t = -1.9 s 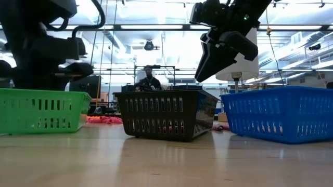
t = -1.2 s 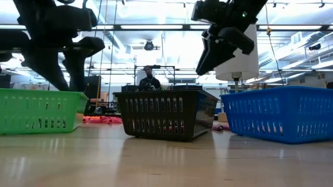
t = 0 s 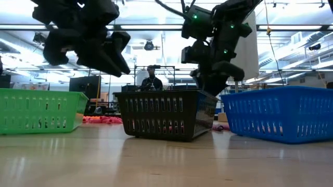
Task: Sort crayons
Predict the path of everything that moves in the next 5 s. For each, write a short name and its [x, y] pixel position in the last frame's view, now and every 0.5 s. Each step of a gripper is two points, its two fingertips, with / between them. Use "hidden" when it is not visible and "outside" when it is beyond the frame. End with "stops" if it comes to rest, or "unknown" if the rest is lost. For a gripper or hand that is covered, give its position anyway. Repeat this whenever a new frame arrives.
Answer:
robot's left gripper: [130, 72]/[122, 75] [134, 71]/[128, 74] [136, 69]/[129, 72] [136, 69]/[129, 71] [135, 70]/[129, 73] [136, 73]/[130, 75] stops
robot's right gripper: [199, 107]/[197, 106] [190, 112]/[186, 111] [193, 117]/[188, 116] [193, 120]/[189, 119] [191, 119]/[188, 118] [197, 120]/[192, 119] [196, 119]/[192, 119] [205, 123]/[201, 123] [210, 113]/[206, 113] [211, 126]/[207, 125] [211, 126]/[210, 126]

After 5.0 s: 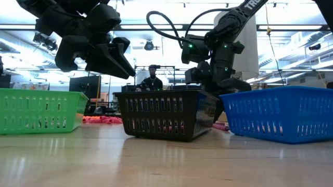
pink crayon: [212, 124] [211, 112] [197, 98] [179, 83] [171, 101] [170, 125] stops
pink crayon: [219, 127] [219, 127] [219, 127] [219, 127] [219, 127] [219, 127] [219, 127] [219, 127] [217, 127] [213, 127] [211, 122]
robot's left gripper: [135, 74]/[129, 77] [134, 74]/[128, 77] [133, 73]/[126, 75] [133, 72]/[127, 74] [135, 70]/[130, 70] [134, 71]/[130, 71] [133, 72]/[128, 73] stops
robot's right gripper: [211, 126]/[210, 126] [212, 115]/[212, 115] [202, 95]/[201, 95] [180, 71]/[179, 71] [183, 101]/[181, 102] [192, 95]/[188, 96] [214, 103]/[209, 102] [219, 115]/[209, 113] [220, 126]/[210, 124] [218, 126]/[215, 126] [216, 123]/[214, 123]

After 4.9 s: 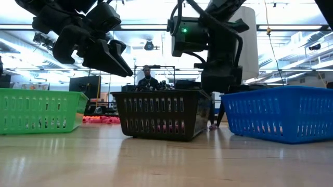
pink crayon: [211, 127] [211, 103] [188, 79] [166, 30] [166, 72] [166, 125] stops
robot's left gripper: [132, 74]/[127, 75] [132, 75]/[127, 76] [133, 74]/[128, 75] [132, 74]/[128, 75] [133, 70]/[129, 70] [134, 70]/[129, 70] [142, 72]/[140, 70] [150, 78]/[150, 77] [161, 94]/[164, 93] [171, 109]/[174, 108] [169, 121]/[173, 121]
robot's right gripper: [217, 125]/[214, 125] [216, 104]/[213, 104] [195, 80]/[193, 79] [176, 53]/[173, 52] [180, 92]/[177, 91] [184, 101]/[176, 99] [191, 92]/[185, 89] [200, 69]/[197, 68] [204, 70]/[203, 69] [202, 73]/[201, 71] [199, 75]/[198, 73]

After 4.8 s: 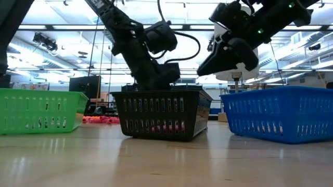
pink crayon: hidden hidden hidden hidden hidden hidden hidden [186, 73] [175, 69] [172, 85] [170, 103]
robot's left gripper: [169, 119]/[173, 119] [170, 121]/[173, 121] [171, 123]/[175, 123] [164, 128]/[166, 129] [166, 130]/[167, 130] [167, 124]/[167, 124] [181, 106]/[181, 106] [188, 73]/[188, 73] [181, 65]/[181, 64] [171, 86]/[171, 86] [177, 101]/[178, 100]
robot's right gripper: [198, 73]/[198, 71] [198, 73]/[198, 72] [198, 73]/[198, 72] [198, 73]/[198, 71] [198, 73]/[197, 71] [200, 74]/[200, 72] [213, 58]/[213, 57] [210, 46]/[210, 45] [213, 43]/[213, 42] [211, 42]/[210, 42] [216, 39]/[214, 39]

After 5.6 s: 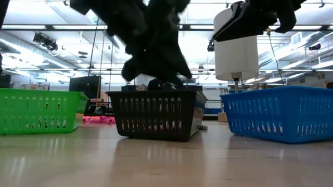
pink crayon: hidden hidden hidden hidden hidden hidden hidden [153, 80] [157, 83] [161, 86] [165, 93]
robot's left gripper: [183, 87]/[190, 81] [185, 73]/[189, 71] [155, 99]/[155, 101] [143, 113]/[141, 115] [140, 123]/[138, 125] [138, 125]/[138, 125] [145, 111]/[145, 111] [156, 74]/[156, 74] [161, 56]/[161, 56] [167, 65]/[167, 65] [172, 94]/[173, 93]
robot's right gripper: [216, 39]/[215, 38] [212, 48]/[211, 46] [211, 48]/[211, 47] [211, 48]/[211, 47] [211, 48]/[210, 47] [211, 48]/[210, 47] [211, 48]/[211, 47] [211, 48]/[211, 47] [211, 48]/[211, 47] [211, 46]/[210, 46] [213, 42]/[211, 42]

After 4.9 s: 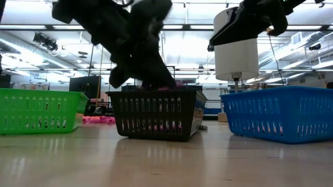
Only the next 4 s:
black plastic basket: [157, 115] [157, 115] [157, 115] [157, 115] [157, 115] [154, 114] [153, 114] [149, 115] [148, 115]
pink crayon: [164, 127] [164, 127] [164, 127] [164, 127] [164, 127] [161, 128] [159, 128] [156, 129] [155, 129]
pink crayon: [163, 126] [163, 126] [163, 126] [163, 126] [163, 126] [159, 127] [157, 127] [154, 128] [153, 128]
pink crayon: [168, 125] [168, 125] [168, 125] [168, 125] [168, 125] [164, 126] [163, 126] [159, 127] [159, 127]
pink crayon: [164, 88] [165, 111] [165, 125] [165, 125] [165, 125] [162, 126] [161, 126] [158, 127] [157, 127]
robot's left gripper: [172, 85]/[173, 84] [168, 103]/[172, 100] [175, 91]/[177, 90] [177, 99]/[178, 98] [195, 104]/[197, 103] [203, 117]/[203, 115] [202, 119]/[200, 118] [196, 127]/[194, 127] [195, 133]/[193, 133]
robot's right gripper: [213, 43]/[211, 42] [213, 42]/[211, 41] [212, 39]/[210, 39] [212, 38]/[210, 39] [211, 37]/[209, 37] stops

